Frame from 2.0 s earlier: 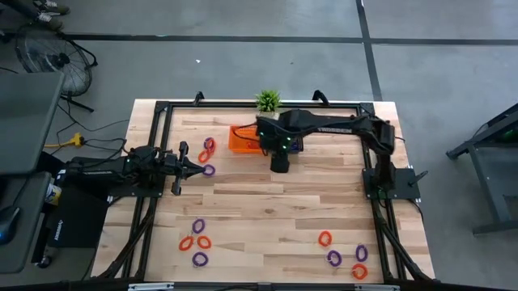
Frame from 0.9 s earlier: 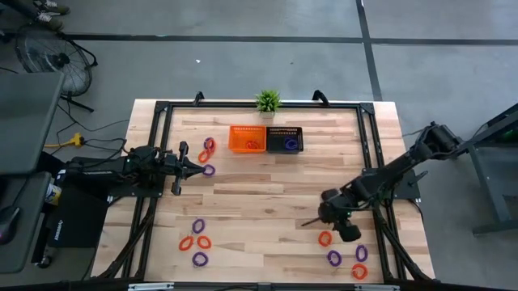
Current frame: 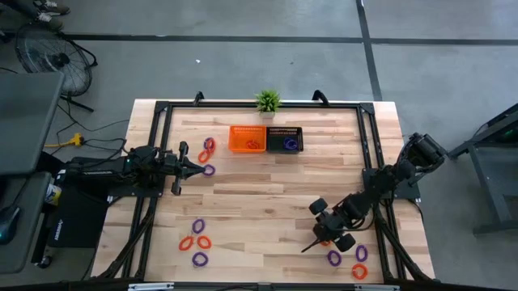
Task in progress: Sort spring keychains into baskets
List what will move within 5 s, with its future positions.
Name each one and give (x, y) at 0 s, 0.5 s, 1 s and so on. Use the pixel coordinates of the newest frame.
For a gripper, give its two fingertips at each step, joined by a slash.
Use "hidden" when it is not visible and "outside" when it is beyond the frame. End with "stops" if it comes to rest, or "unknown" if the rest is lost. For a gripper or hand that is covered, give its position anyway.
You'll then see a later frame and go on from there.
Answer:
orange spring keychain: (325, 238) (325, 238) (308, 234) (275, 205) (248, 166) hidden hidden hidden hidden hidden (254, 141)
robot's right gripper: (324, 235)/(320, 229) (322, 234)/(322, 233) (307, 230)/(306, 229) (276, 201)/(275, 199) (250, 163)/(250, 161) (249, 138)/(250, 136) (256, 129)/(257, 127) (255, 133)/(257, 131) (253, 139)/(256, 135) (253, 156)/(254, 151) (272, 181)/(271, 176)

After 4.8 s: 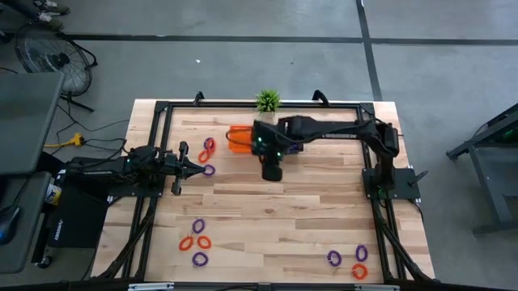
purple spring keychain: (334, 258) (334, 258) (334, 258) hidden (334, 258) (334, 258) hidden hidden hidden (302, 210) (285, 166)
robot's right gripper: (263, 170)/(263, 164) (282, 198)/(282, 192) (300, 233)/(299, 227) (325, 259)/(325, 252) (340, 259)/(339, 253) (336, 255)/(334, 249) (333, 253)/(331, 248) (332, 250)/(331, 249) (320, 242)/(320, 242) (300, 210)/(300, 209) (283, 163)/(283, 162)

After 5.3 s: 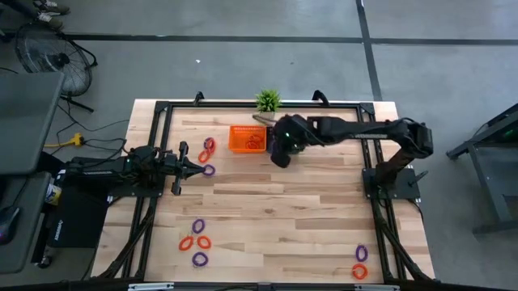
robot's right gripper: (275, 144)/(276, 144) (285, 133)/(286, 133) (280, 136)/(281, 136) (281, 137)/(284, 135) (279, 140)/(284, 137) (298, 169)/(302, 165) (326, 219)/(329, 214) (356, 246)/(355, 239) (371, 254)/(368, 246) (365, 251)/(360, 244) (362, 254)/(356, 248)

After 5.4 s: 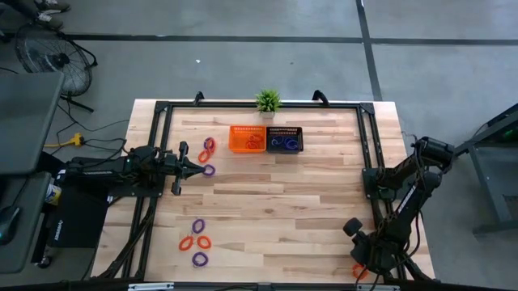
robot's right gripper: (359, 251)/(356, 248) (358, 250)/(356, 248) (355, 250)/(354, 249) (345, 247)/(345, 246) (331, 230)/(331, 229) (315, 186)/(315, 185) (299, 146)/(300, 145) (289, 140)/(290, 139) (286, 140)/(290, 138) (289, 150)/(293, 146) (308, 188)/(311, 182)

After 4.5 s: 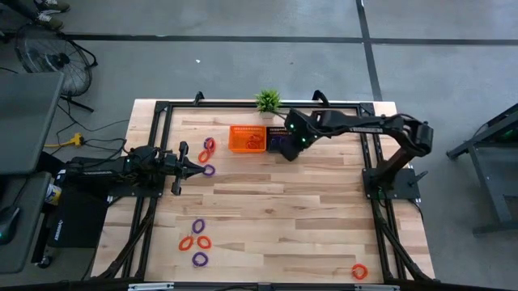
orange spring keychain: (359, 272) (359, 272) (359, 272) (359, 272) (359, 272) (359, 272) (359, 272) (359, 271) (359, 271) hidden (331, 242)
robot's right gripper: (289, 150)/(293, 146) (308, 188)/(311, 182) (329, 225)/(330, 218) (350, 257)/(349, 250) (364, 264)/(361, 257) (364, 267)/(360, 260) (359, 270)/(356, 263) (353, 263)/(350, 256) (351, 258)/(351, 257) (347, 255)/(347, 255) (329, 237)/(329, 237)

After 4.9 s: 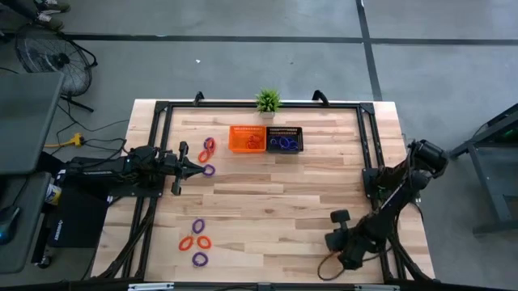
orange spring keychain: (337, 249) (310, 214) hidden hidden hidden hidden hidden hidden (251, 143) stops
robot's right gripper: (334, 242)/(334, 242) (309, 211)/(310, 211) (282, 170)/(282, 170) (258, 140)/(258, 140) (253, 134)/(253, 133) (252, 136)/(254, 133) (249, 143)/(252, 139) (250, 167)/(250, 162) (270, 182)/(270, 176) (279, 191)/(279, 185) (298, 193)/(298, 187)

